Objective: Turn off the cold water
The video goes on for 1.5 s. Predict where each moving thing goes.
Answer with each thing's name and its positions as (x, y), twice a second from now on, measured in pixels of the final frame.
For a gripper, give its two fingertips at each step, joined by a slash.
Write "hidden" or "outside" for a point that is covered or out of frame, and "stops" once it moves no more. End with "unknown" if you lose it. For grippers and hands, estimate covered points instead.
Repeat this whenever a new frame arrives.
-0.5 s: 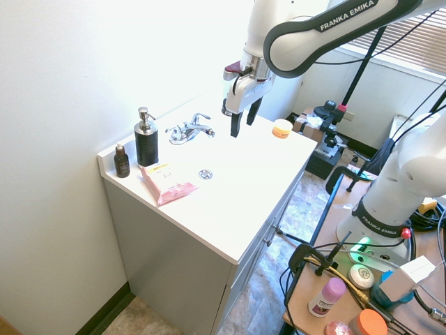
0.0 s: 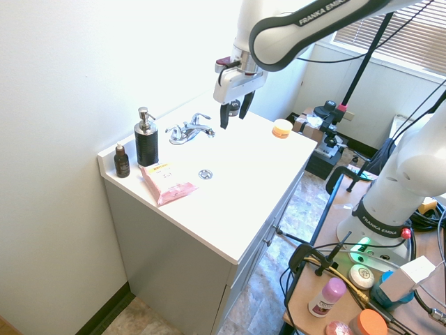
robot gripper: (224, 128)/(241, 118) (206, 125)/(226, 116) (208, 123)/(228, 114) (208, 118)/(229, 110)

